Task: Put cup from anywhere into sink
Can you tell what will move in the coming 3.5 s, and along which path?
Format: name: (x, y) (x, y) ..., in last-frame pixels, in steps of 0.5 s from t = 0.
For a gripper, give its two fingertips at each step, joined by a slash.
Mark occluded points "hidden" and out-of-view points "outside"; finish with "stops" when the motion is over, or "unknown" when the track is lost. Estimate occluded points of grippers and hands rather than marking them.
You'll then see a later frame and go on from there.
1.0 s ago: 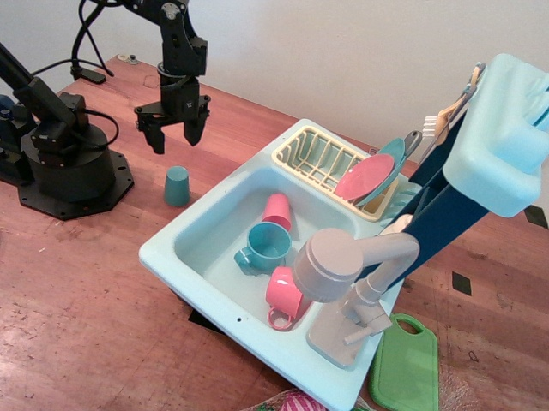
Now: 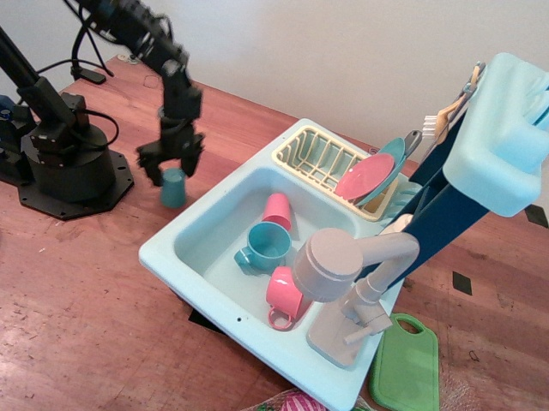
teal plastic cup: (173, 188) (161, 192) (164, 186) (223, 188) (282, 190) (283, 211) (247, 223) (246, 224)
black robot gripper: (158, 185)/(189, 176) (146, 198)/(175, 189) (148, 193)/(178, 184) (206, 196)/(238, 188) (264, 198)/(298, 191) (267, 206)/(303, 202) (257, 169)/(296, 164) (243, 111)/(283, 102)

